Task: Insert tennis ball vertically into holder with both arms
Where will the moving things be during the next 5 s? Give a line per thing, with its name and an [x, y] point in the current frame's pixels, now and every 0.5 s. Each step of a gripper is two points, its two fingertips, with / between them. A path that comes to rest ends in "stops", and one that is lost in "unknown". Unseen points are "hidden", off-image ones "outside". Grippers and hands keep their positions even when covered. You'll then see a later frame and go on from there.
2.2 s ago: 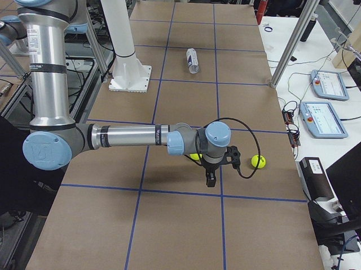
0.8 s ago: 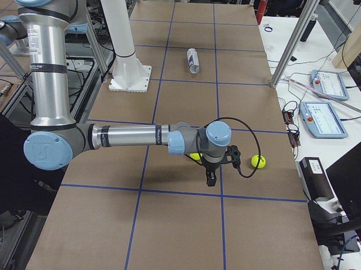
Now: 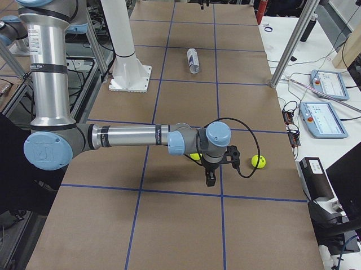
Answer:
robot's left gripper: [207, 9]/[202, 12] [208, 29]/[199, 31] [206, 43]/[195, 45] [204, 51]/[192, 53] [197, 61]/[185, 63] [197, 64]/[186, 66] [199, 67]/[187, 69] [201, 67]/[190, 70] stops

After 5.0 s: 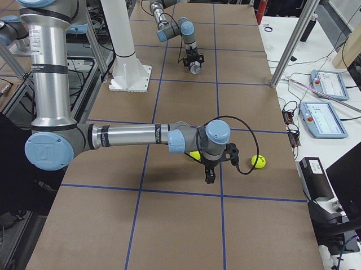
clear tennis ball can: [194, 61] [194, 61] [197, 61] [201, 60] [206, 60] [206, 61] [203, 63] stops
yellow tennis ball: [196, 154] [196, 154] [196, 154] [196, 154] [196, 154] [196, 154] [196, 154] [196, 154] [196, 154] [197, 152] [198, 146]
robot's left gripper: [201, 68]/[191, 71] [201, 68]/[191, 71] [207, 64]/[198, 68] [217, 53]/[208, 59] [219, 46]/[211, 50] [212, 50]/[204, 54] [210, 51]/[203, 54] stops
robot's right gripper: [205, 162]/[208, 180] [205, 162]/[208, 180] [205, 162]/[208, 180] [206, 161]/[209, 179] [208, 155]/[213, 173] [204, 141]/[209, 158] [198, 137]/[202, 152] [196, 140]/[200, 155] [196, 145]/[200, 159] [194, 146]/[199, 160] [195, 145]/[199, 155]

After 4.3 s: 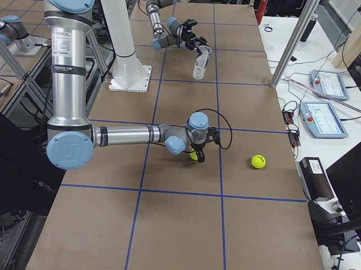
clear tennis ball can: [201, 63] [200, 63] [199, 63] [198, 63] hidden hidden hidden [198, 67] [196, 68] stops
yellow tennis ball: [196, 154] [198, 148] [201, 137] [209, 113] [210, 91] [209, 80] [208, 72] [207, 65] [207, 60] [205, 57] [204, 54]
robot's left gripper: [210, 48]/[202, 52] [210, 48]/[202, 52] [207, 51]/[199, 54] [206, 49]/[198, 53] [205, 48]/[198, 51] [205, 50]/[197, 54] [205, 51]/[198, 56] [205, 51]/[198, 55] [202, 54]/[194, 58] [200, 55]/[192, 60] [200, 55]/[192, 60]
robot's right gripper: [195, 146]/[200, 160] [195, 147]/[198, 158] [199, 134]/[203, 143] [208, 111]/[210, 120] [210, 87]/[211, 97] [209, 70]/[209, 80] [208, 64]/[207, 74] [208, 61]/[207, 71] [208, 57]/[207, 67] [206, 54]/[205, 64] [205, 52]/[204, 61]

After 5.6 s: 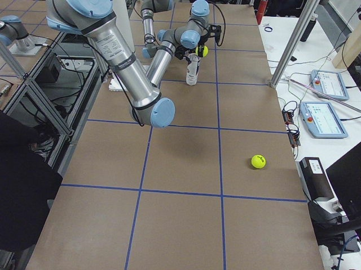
yellow tennis ball: [201, 51] [198, 51] [195, 52] [191, 52] [191, 53] [190, 61] [189, 70] [188, 79] hidden hidden hidden
robot's right gripper: [202, 48]/[201, 57] [200, 48]/[199, 57] [196, 48]/[195, 57] [192, 49]/[191, 57] [191, 50]/[190, 58] [190, 50]/[189, 60] [190, 50]/[189, 60] [194, 52]/[192, 62] [200, 54]/[198, 65] [215, 72]/[214, 82] [243, 116]/[243, 126]

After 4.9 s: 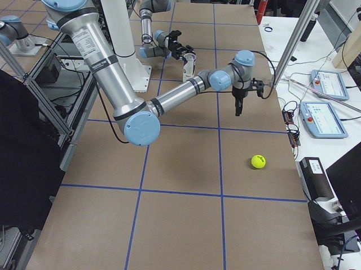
yellow tennis ball: [258, 161] [258, 161] [258, 161] [258, 161] [258, 161] [256, 153] [245, 121] [224, 87] [200, 57] [192, 52] [190, 51]
robot's right gripper: [237, 106]/[237, 116] [255, 138]/[255, 148] [260, 152]/[261, 162] [259, 154]/[261, 164] [257, 155]/[259, 166] [257, 156]/[259, 165] [252, 127]/[252, 135] [220, 76]/[218, 85] [201, 52]/[197, 60] [193, 46]/[189, 54] [191, 47]/[188, 55]

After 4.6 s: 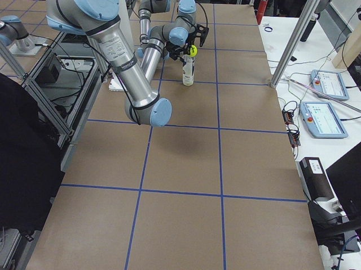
yellow tennis ball: [191, 51] [190, 51] [190, 52] [190, 59] [189, 68] [189, 70] [189, 70] [189, 70] hidden hidden hidden
robot's left gripper: [194, 56]/[185, 61] [195, 56]/[186, 61] [195, 56]/[187, 61] [195, 56]/[187, 61] [195, 56]/[187, 61] [195, 56]/[186, 61] [195, 53]/[186, 58] [196, 37]/[187, 42] [205, 24]/[199, 29] [214, 24]/[210, 34] [221, 26]/[217, 37]
robot's right gripper: [192, 46]/[189, 54] [191, 47]/[188, 55] [191, 48]/[188, 56] [192, 48]/[188, 55] [192, 45]/[188, 57] [193, 45]/[189, 56] [196, 49]/[191, 60] [202, 53]/[197, 65] [213, 67]/[210, 79] [223, 85]/[221, 97] [228, 95]/[228, 108]

